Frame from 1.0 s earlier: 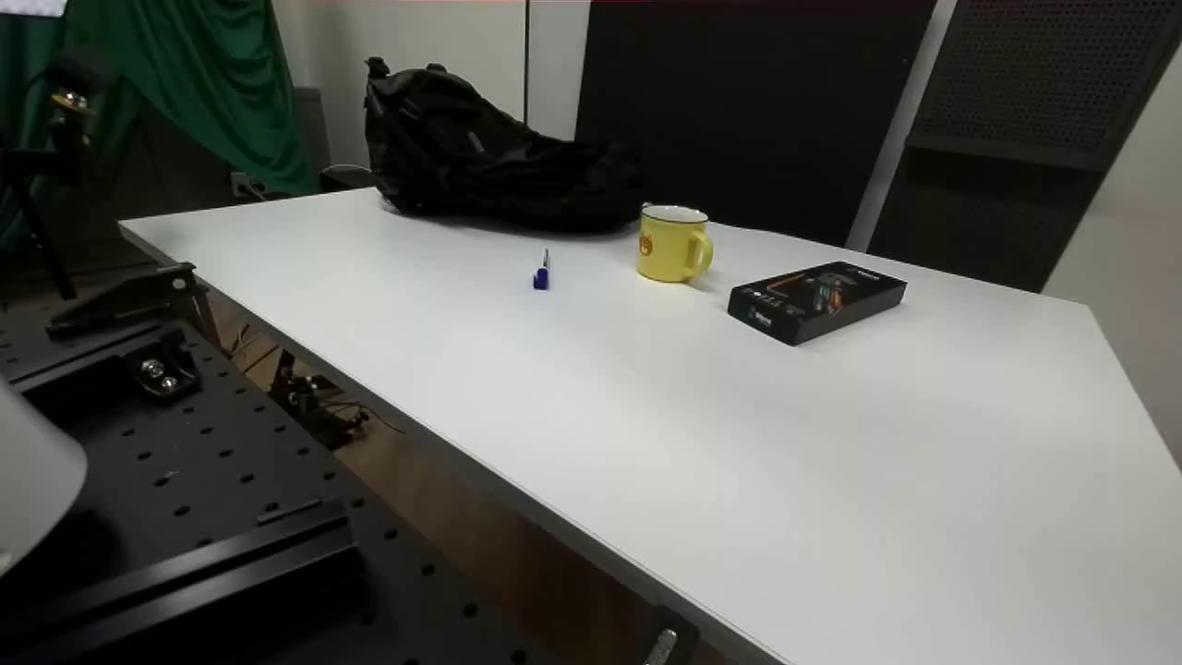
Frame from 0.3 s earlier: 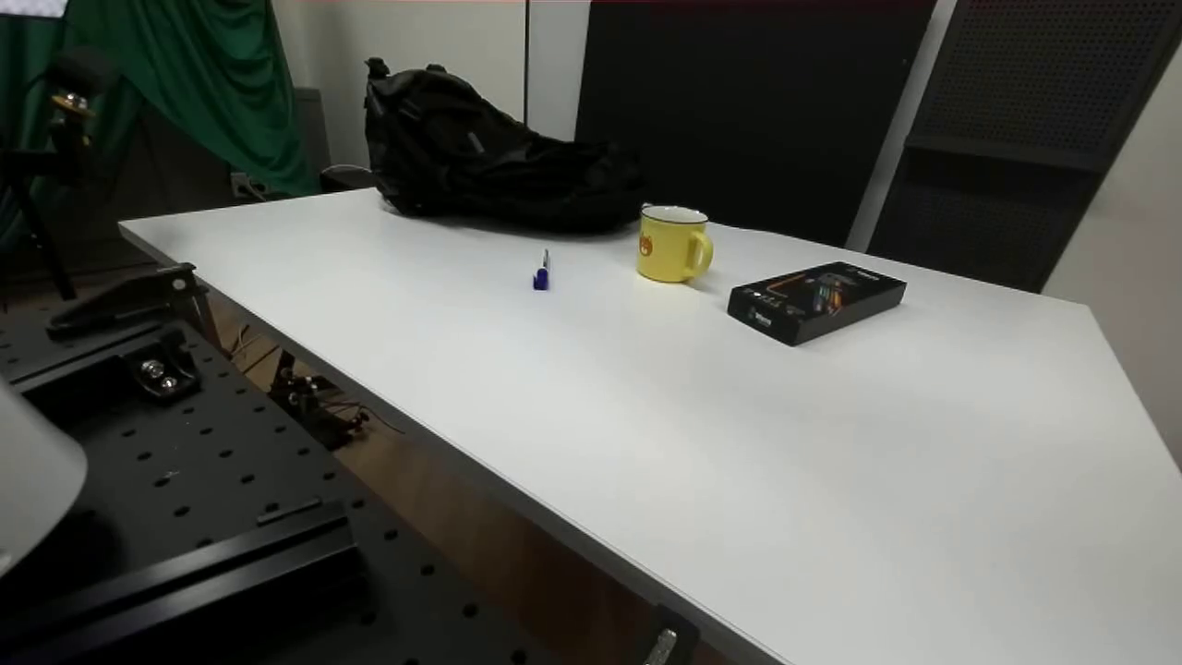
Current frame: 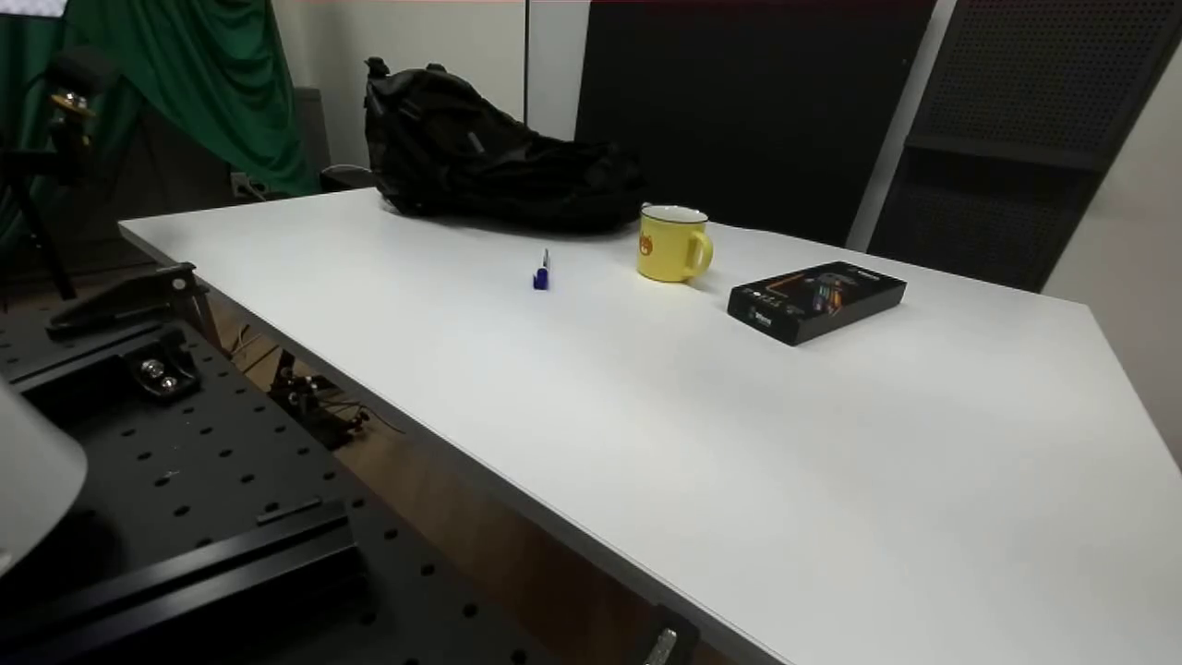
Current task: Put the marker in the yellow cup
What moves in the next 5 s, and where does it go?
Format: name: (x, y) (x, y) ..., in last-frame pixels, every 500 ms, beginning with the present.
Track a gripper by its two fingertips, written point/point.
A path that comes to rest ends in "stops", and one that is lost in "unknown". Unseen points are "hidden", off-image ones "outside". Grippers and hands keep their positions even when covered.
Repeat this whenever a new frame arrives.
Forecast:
white marker with blue cap: (543, 270) (543, 270) (543, 270) (543, 270) (543, 270) (543, 270) (543, 270) (545, 270) (539, 223) (532, 168) (592, 154)
black two-finger gripper: outside (540, 65)/(643, 77) (452, 131)/(545, 137) (427, 176)/(511, 180) (448, 209)/(526, 214) (485, 238)/(552, 242) (506, 259)/(560, 262) (536, 257)/(554, 259) (539, 208)/(554, 211) (539, 150)/(554, 153) (602, 134)/(616, 140)

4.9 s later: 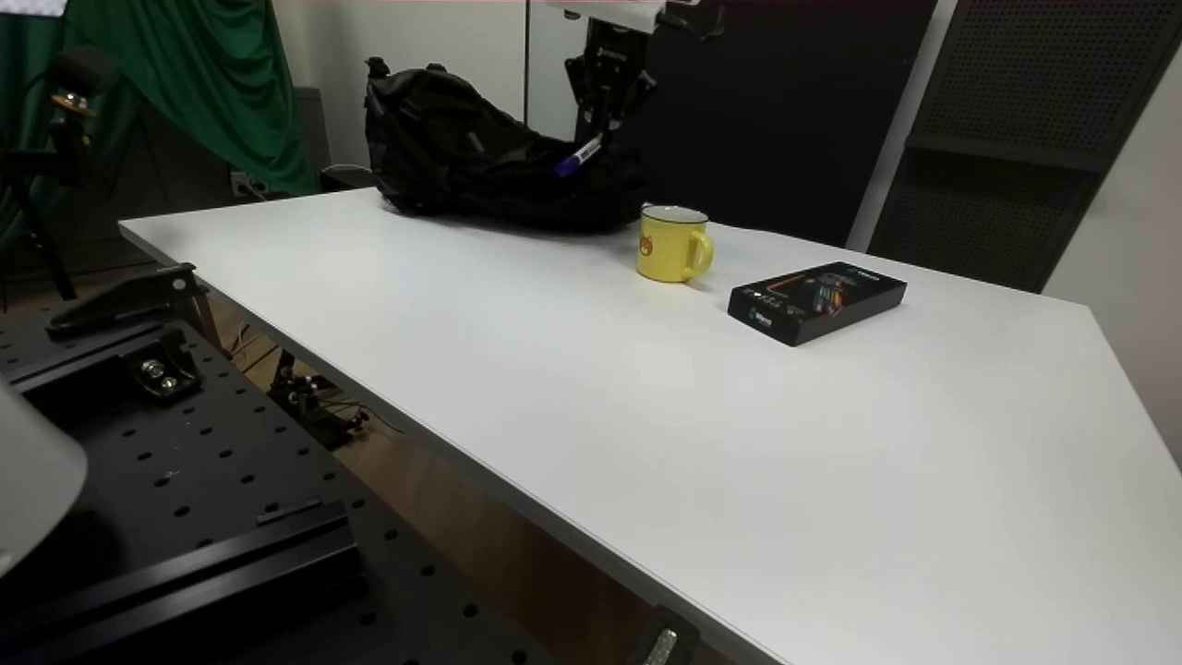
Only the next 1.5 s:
white marker with blue cap: (582, 155) (656, 148) (694, 170) (677, 186)
black two-finger gripper: (591, 137)/(606, 142) (671, 119)/(684, 125) (706, 139)/(718, 144) (687, 152)/(699, 158)

